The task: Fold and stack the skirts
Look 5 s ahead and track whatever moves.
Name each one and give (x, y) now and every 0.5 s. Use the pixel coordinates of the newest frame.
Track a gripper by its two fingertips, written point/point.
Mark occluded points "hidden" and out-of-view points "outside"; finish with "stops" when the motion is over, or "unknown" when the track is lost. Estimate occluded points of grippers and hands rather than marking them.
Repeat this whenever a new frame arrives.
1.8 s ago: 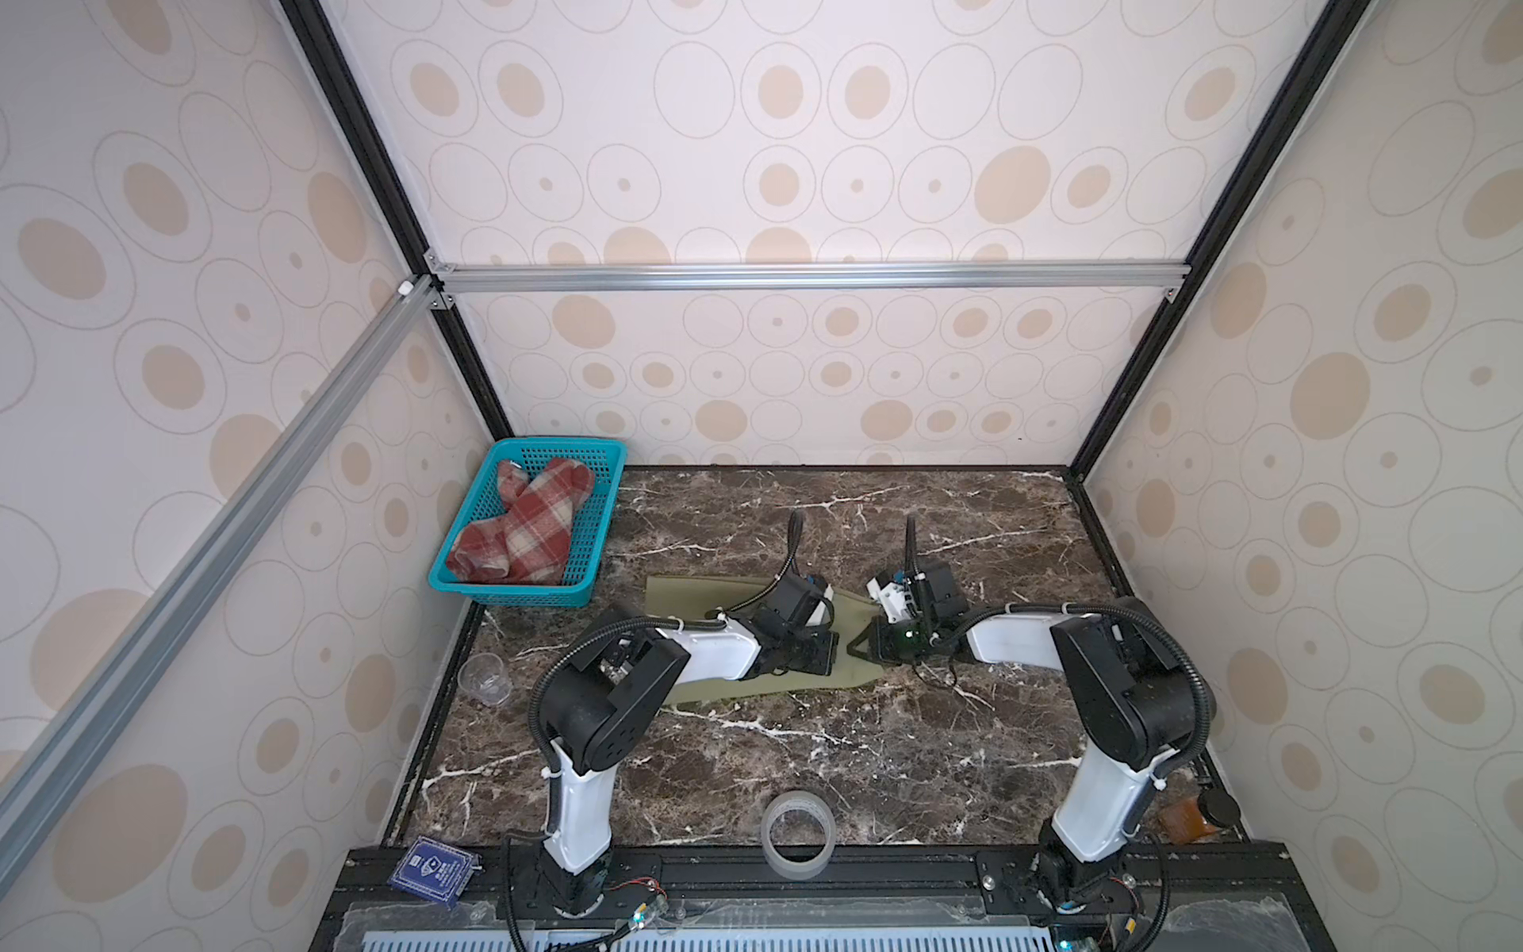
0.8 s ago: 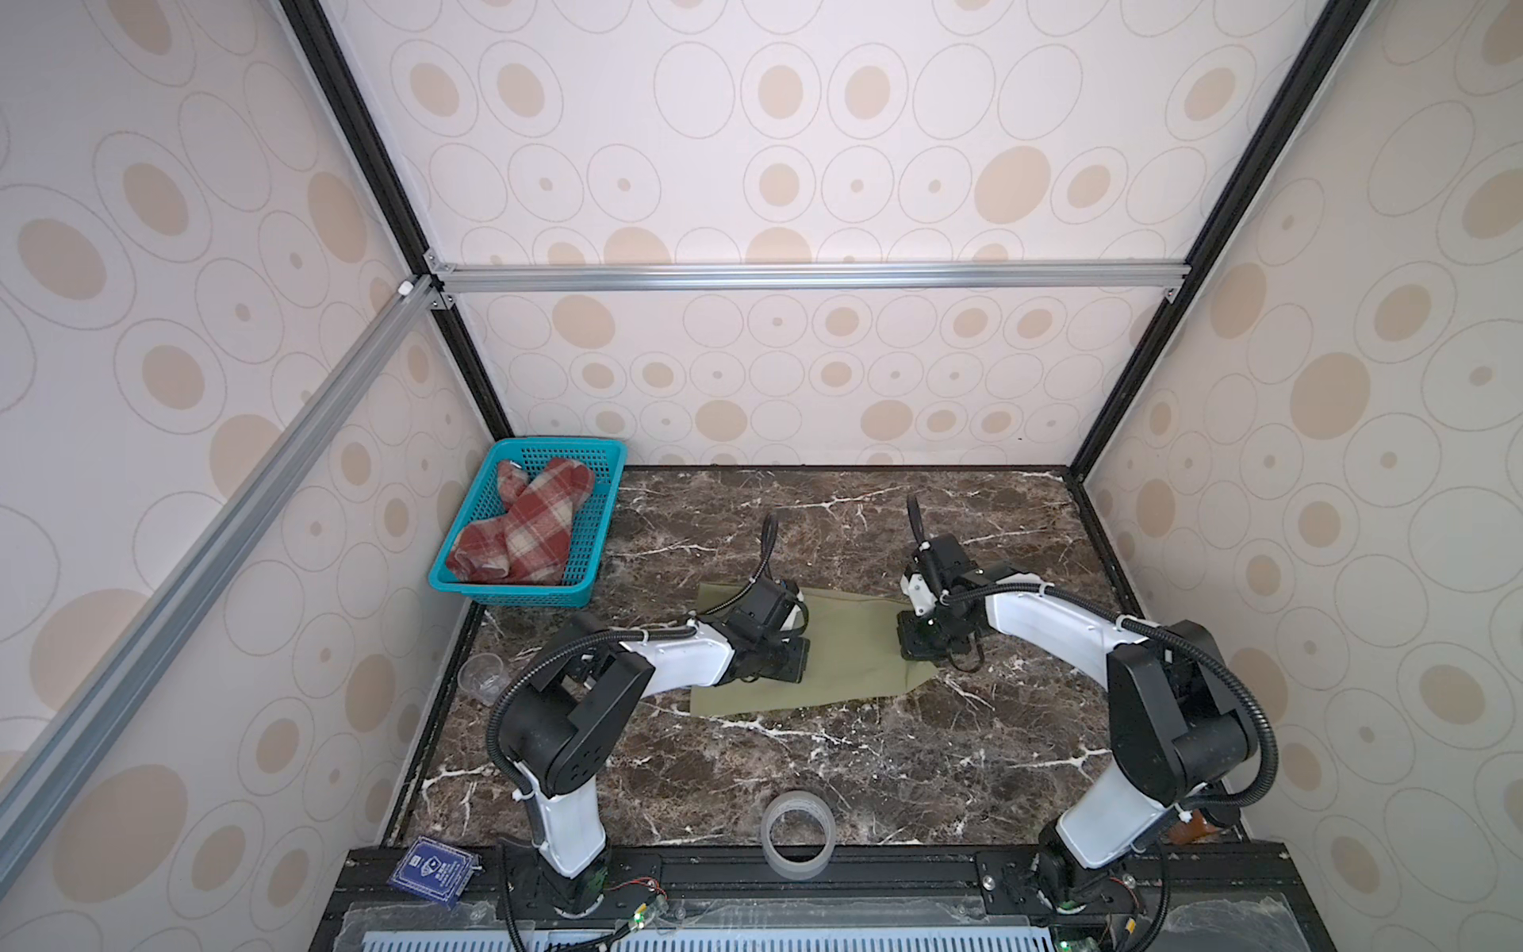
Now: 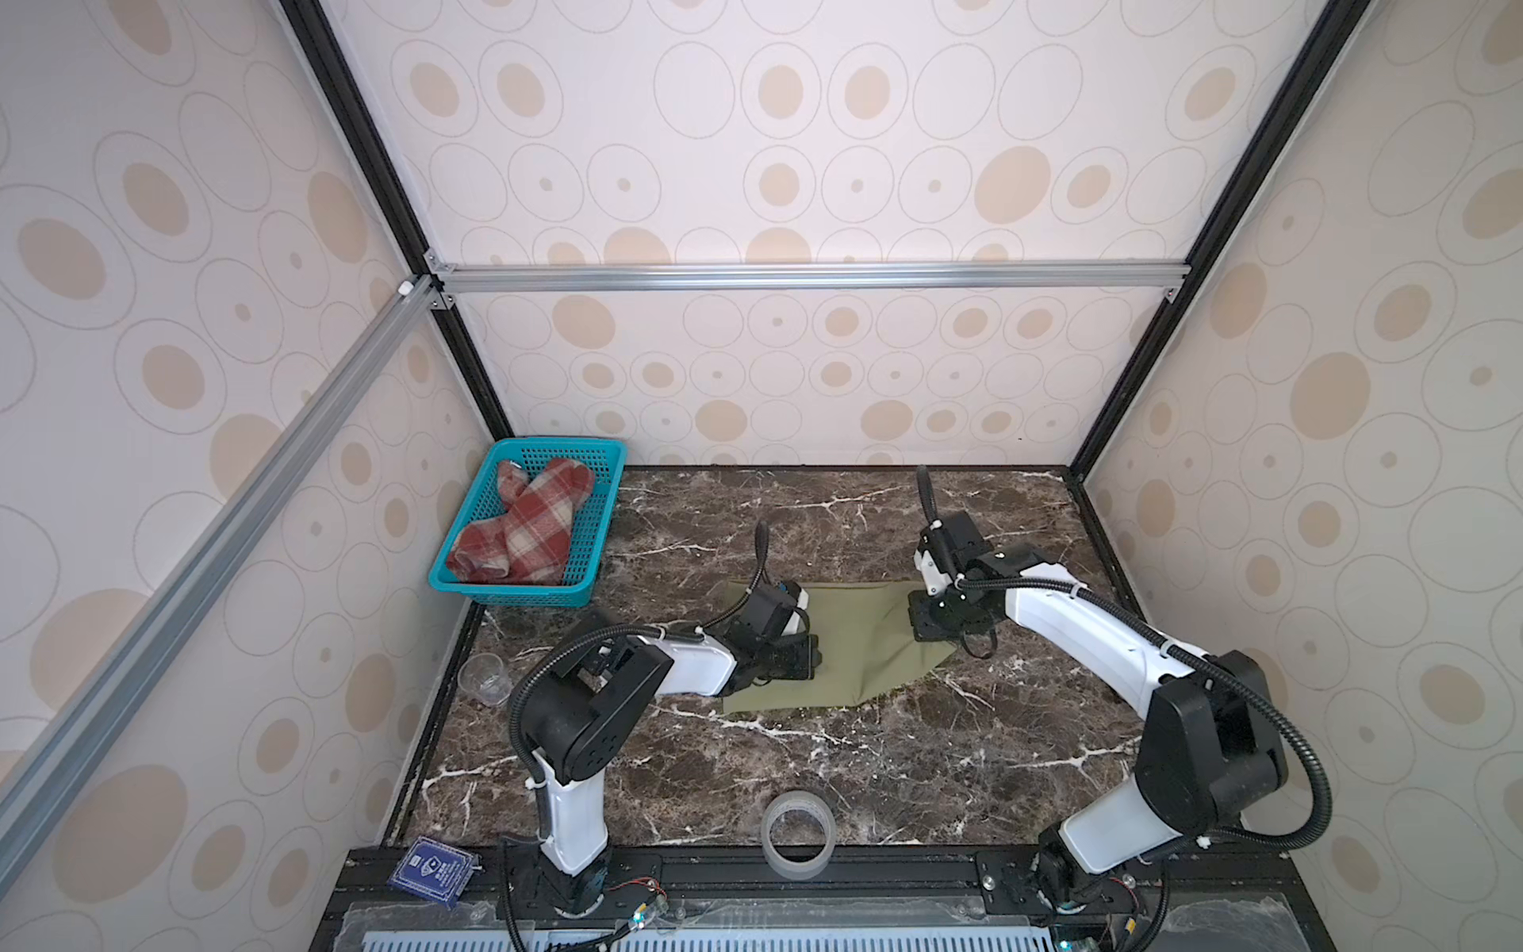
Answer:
olive green skirt: (833, 645) (830, 643) (828, 647) (828, 650) (828, 652) (830, 655) (839, 656) (846, 652) (855, 652) (864, 659) (865, 664)
robot's left gripper: (819, 661)/(821, 661) (839, 663)/(840, 663) (855, 645)/(857, 645) (864, 627)/(866, 627) (862, 621)/(864, 621) (864, 616)/(866, 616) (811, 612)/(813, 612) (787, 665)/(788, 665) (809, 675)/(810, 674) (835, 679)/(837, 678) (835, 677)/(837, 677)
robot's right gripper: (920, 631)/(923, 630) (901, 625)/(904, 625) (910, 635)/(913, 635) (915, 643)/(919, 643) (916, 646)/(919, 645) (916, 647)/(920, 646) (932, 644)/(936, 643) (934, 630)/(937, 629) (921, 625)/(924, 624) (896, 633)/(899, 632) (881, 645)/(884, 643)

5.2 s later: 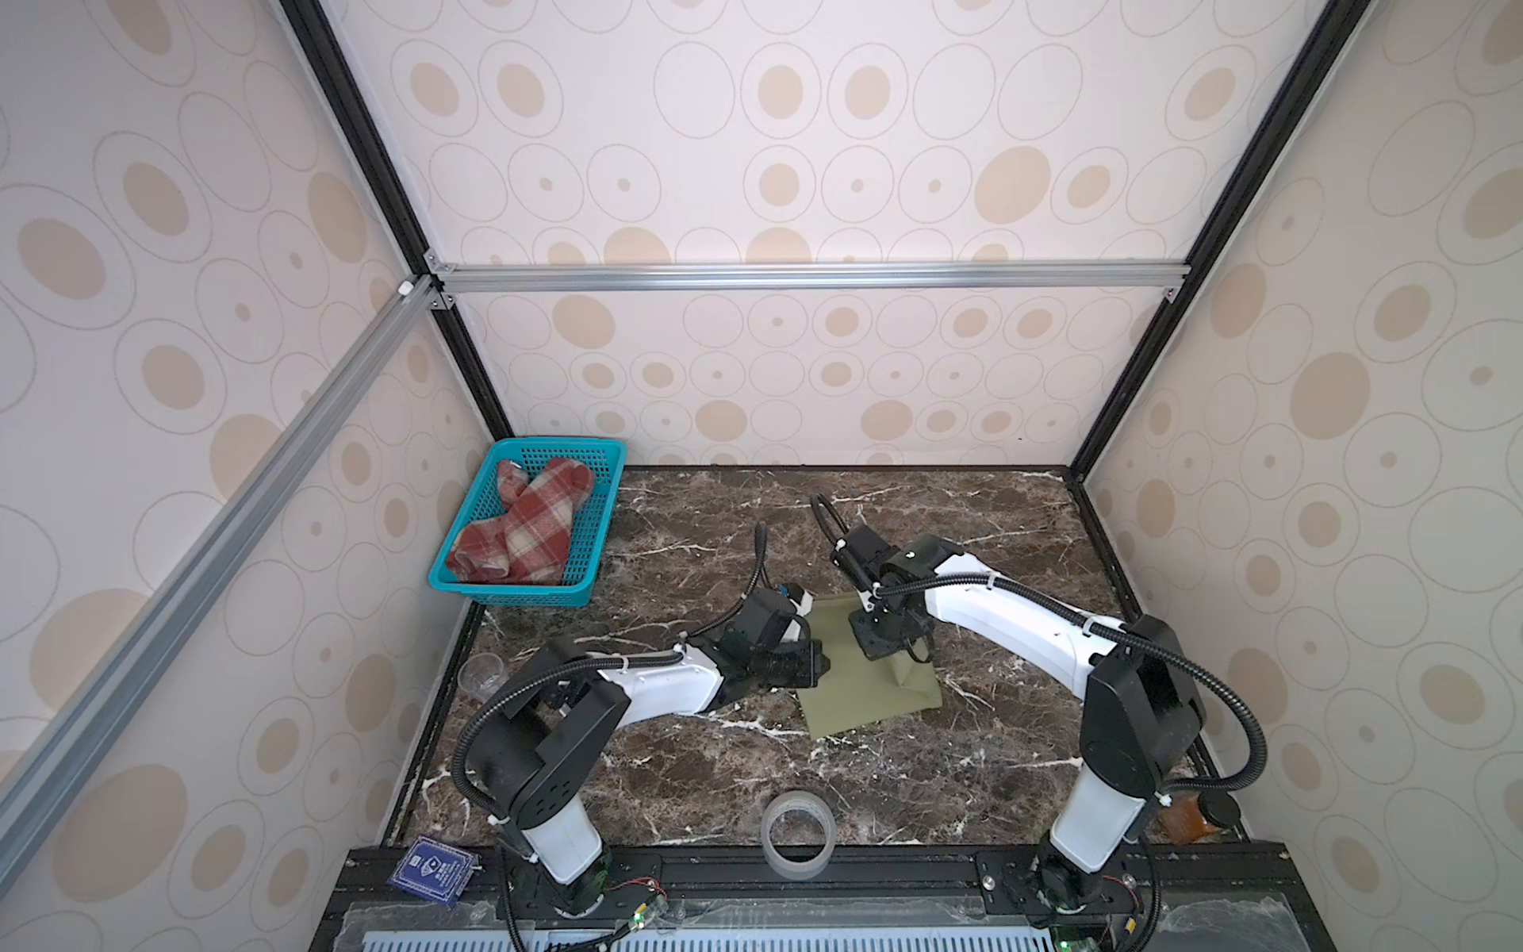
robot's left gripper: (826, 665)/(828, 665) (799, 683)/(800, 683) (807, 686)/(808, 686) (819, 684)/(821, 684) (818, 686)/(819, 686) (797, 696)/(798, 696) (797, 698)/(798, 698) (797, 699)/(799, 699) (797, 700)/(798, 700) (790, 697)/(791, 697) (772, 694)/(773, 694)
robot's right gripper: (882, 644)/(885, 643) (877, 643)/(880, 642) (863, 646)/(866, 644) (845, 658)/(848, 656) (823, 665)/(827, 664) (828, 665)/(831, 664) (832, 662)/(835, 661) (828, 664)/(831, 662) (820, 666)/(828, 664) (807, 670)/(824, 665) (795, 675)/(818, 669)

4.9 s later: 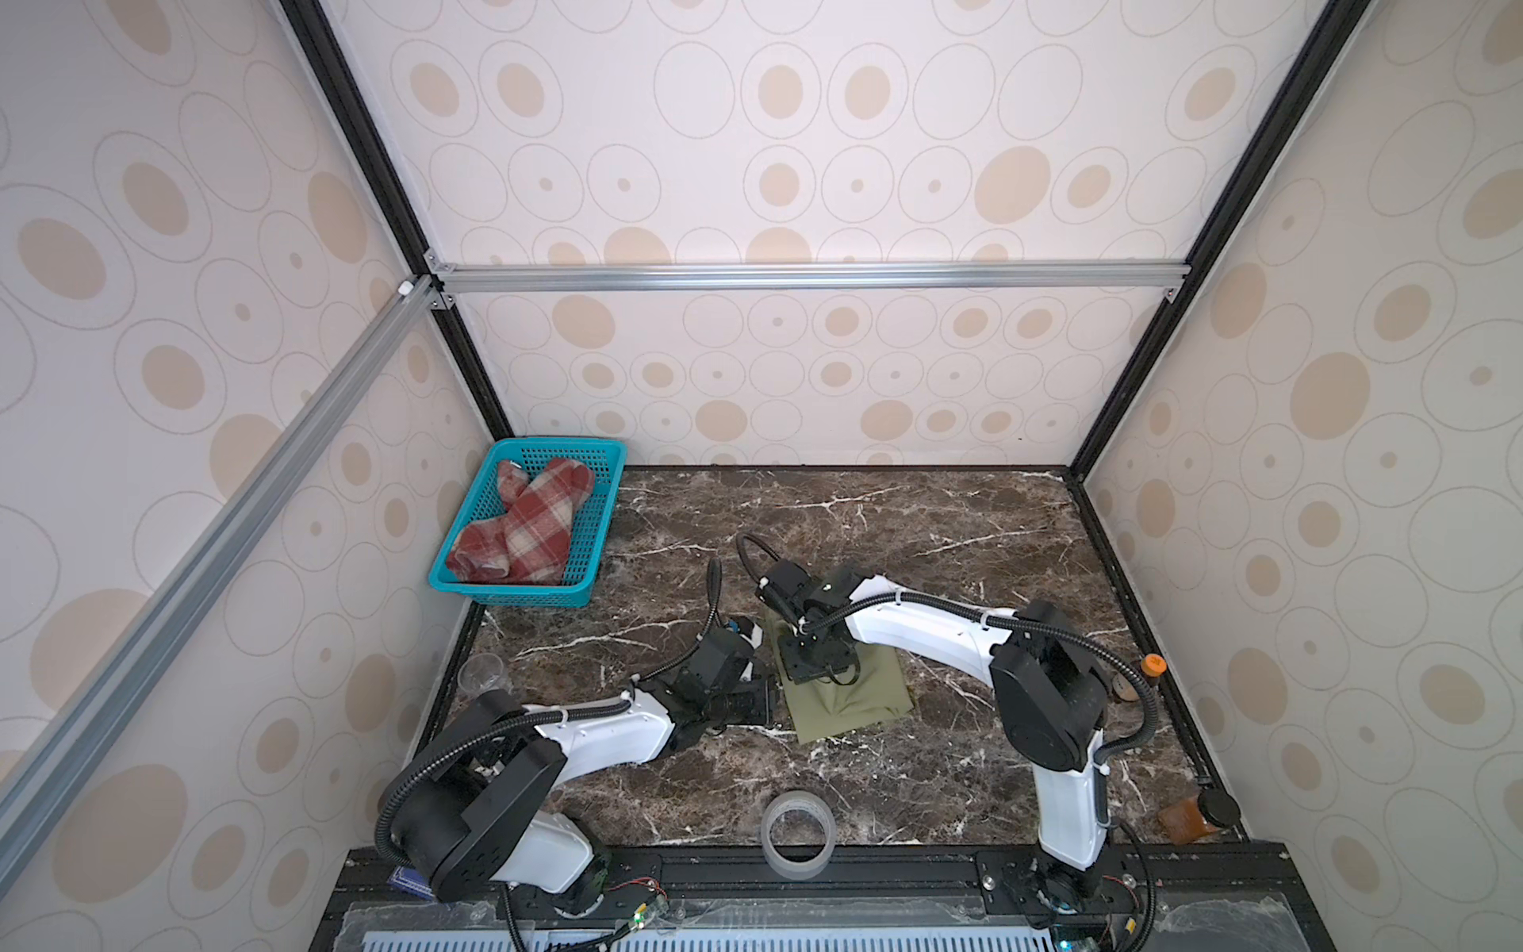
robot's left gripper: (775, 696)/(777, 696) (764, 688)/(765, 688) (765, 675)/(766, 675) (761, 650)/(764, 650) (773, 635)/(776, 634) (773, 622)/(776, 622) stops
robot's right gripper: (797, 674)/(819, 669) (791, 675)/(817, 668) (790, 674)/(821, 668) (796, 684)/(815, 680) (800, 698)/(817, 693) (794, 704)/(819, 694) (777, 689)/(802, 678) (787, 694)/(807, 686) (783, 695)/(806, 686) stops

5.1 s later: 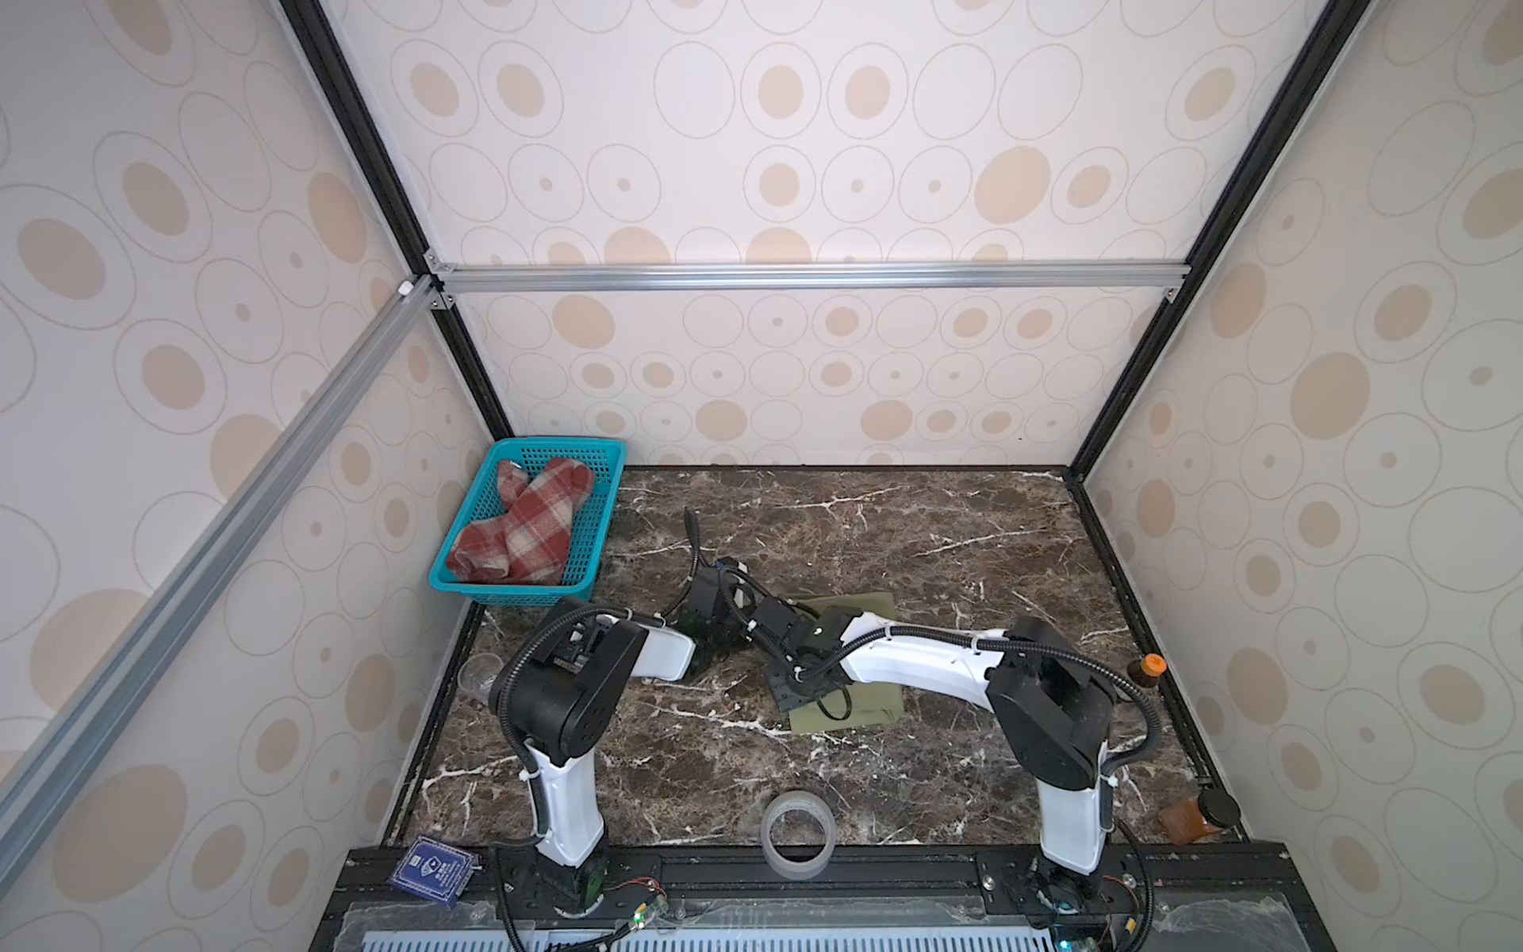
olive green skirt: (840, 664) (842, 666) (842, 669) (842, 669) (840, 668) (824, 663) (808, 659) stops
robot's left gripper: (768, 623)/(770, 623) (769, 624)/(770, 624) (769, 622)/(771, 621) (782, 616)/(783, 615) (798, 630)/(799, 630) (801, 607)/(803, 607) (790, 565)/(792, 565) (781, 653)/(783, 653) (784, 653)/(785, 652) (787, 620)/(788, 620) (780, 611)/(782, 611)
robot's right gripper: (794, 689)/(796, 688) (797, 692)/(799, 691) (790, 712)/(817, 701) (849, 680)/(869, 677) (878, 689)/(882, 689) (842, 704)/(844, 704) (829, 641)/(831, 641) (864, 620)/(866, 620) (864, 634)/(865, 635) (868, 666)/(869, 666) (849, 677)/(865, 679)

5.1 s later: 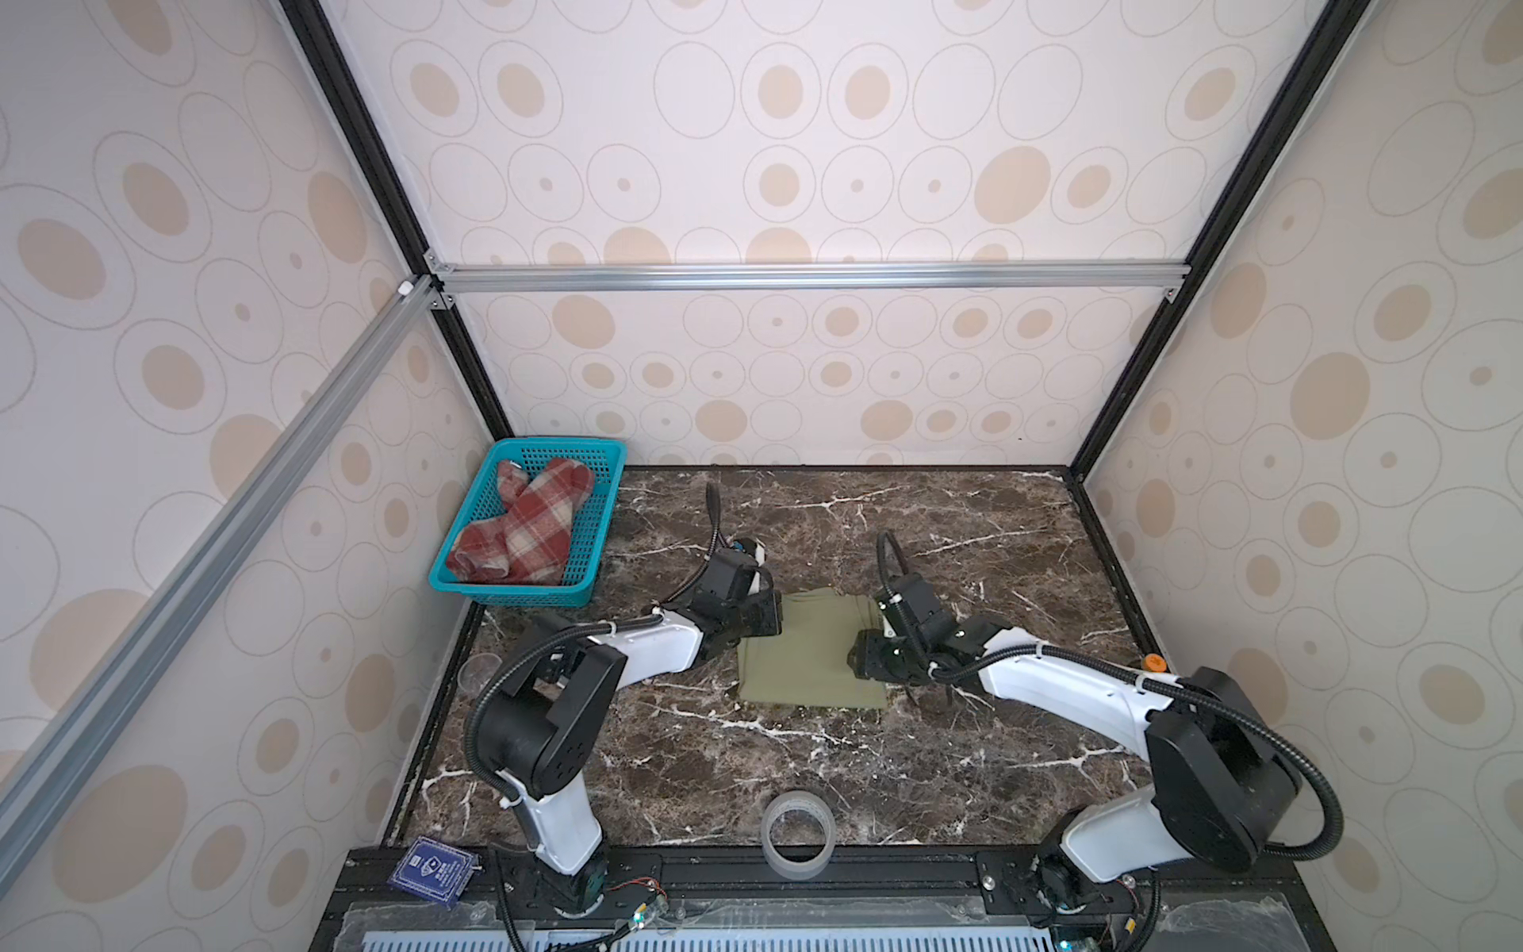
olive green skirt: (814, 650) (814, 650) (814, 650) (814, 648) (850, 627) (911, 593) (937, 571) (962, 550) (983, 533) stops
robot's left gripper: (778, 609)/(780, 609) (776, 657)/(777, 657) (775, 664)/(777, 664) (776, 663)/(777, 663) (770, 640)/(771, 640) (759, 632)/(760, 632) (760, 616)/(762, 616) (762, 610)/(763, 610) (760, 611)/(761, 610) (748, 588)/(749, 588) (673, 535)/(689, 530)
robot's right gripper: (849, 660)/(879, 665) (869, 655)/(902, 662) (862, 654)/(888, 658) (870, 653)/(871, 654) (902, 630)/(903, 630) (967, 591)/(968, 591) (1015, 554)/(1017, 555) (1031, 534)/(1032, 534) (1027, 522)/(1054, 535) (1014, 492)/(1054, 508) (904, 543)/(944, 547)

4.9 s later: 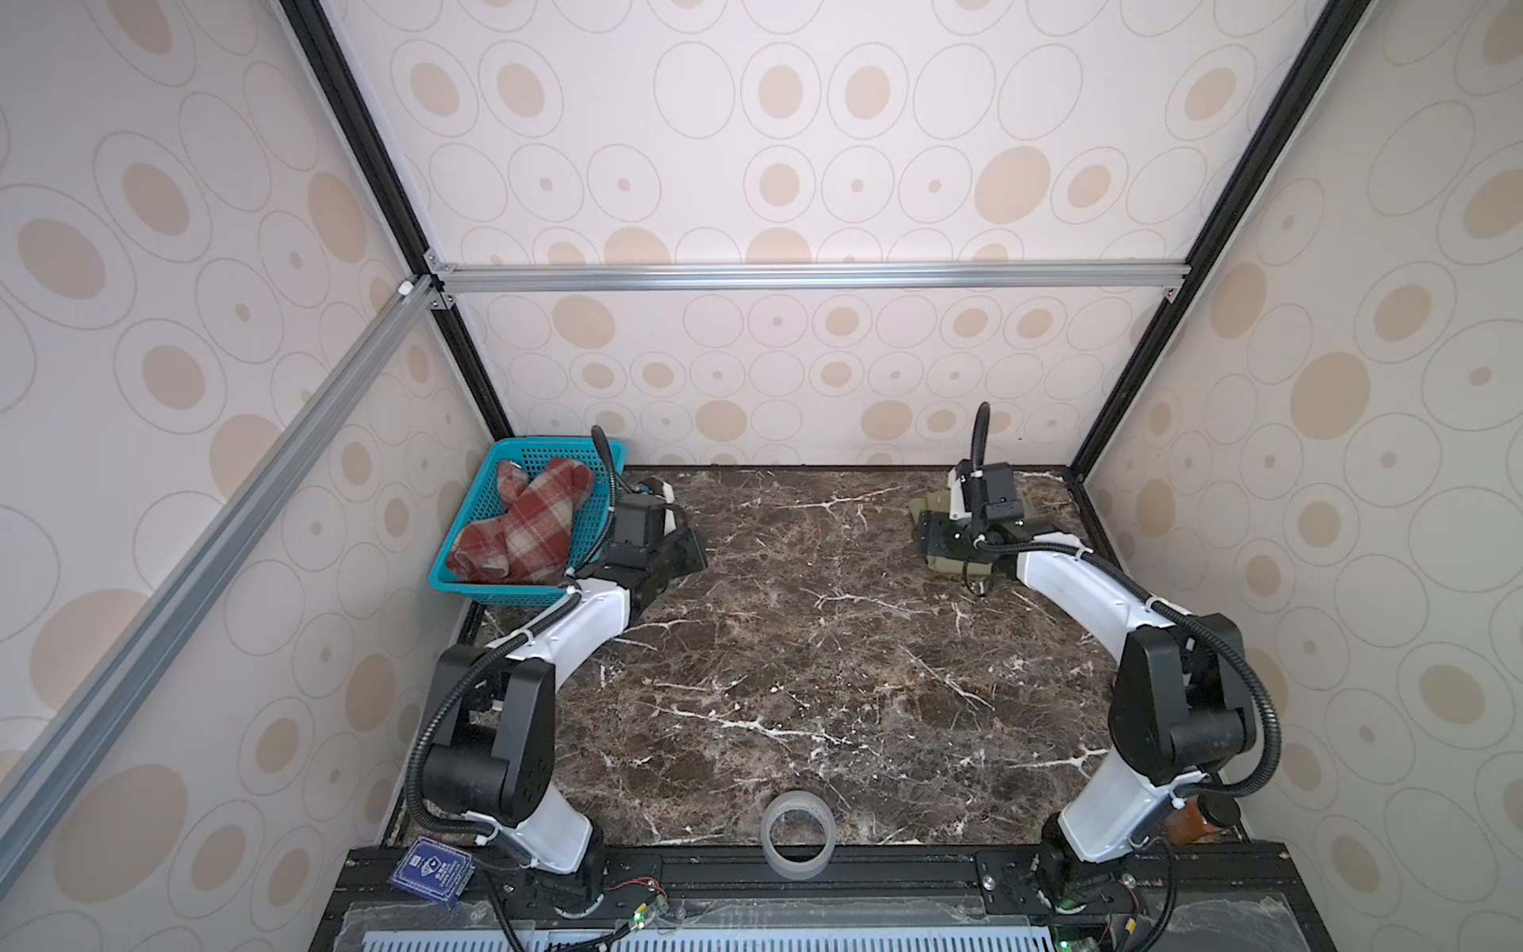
red plaid skirt: (526, 526) (526, 526) (526, 526) (527, 526) (531, 526) (533, 518) (553, 484) (621, 448) (761, 542) (797, 624) (797, 624)
robot's left gripper: (692, 543)/(703, 540) (577, 522)/(599, 509) (520, 507)/(552, 487) (517, 516)/(549, 498) (535, 519)/(544, 514) (526, 486)/(528, 485) (521, 400)/(523, 399) (595, 319)/(597, 319) (771, 457)/(772, 456) (752, 609)/(765, 607) (712, 588)/(741, 587)
robot's right gripper: (916, 532)/(955, 538) (894, 562)/(933, 566) (891, 597)/(930, 604) (881, 599)/(919, 605) (882, 600)/(919, 607) (888, 599)/(924, 606) (889, 597)/(925, 604) (890, 591)/(927, 598) (909, 589)/(949, 596) (899, 605)/(938, 611) (873, 588)/(911, 593)

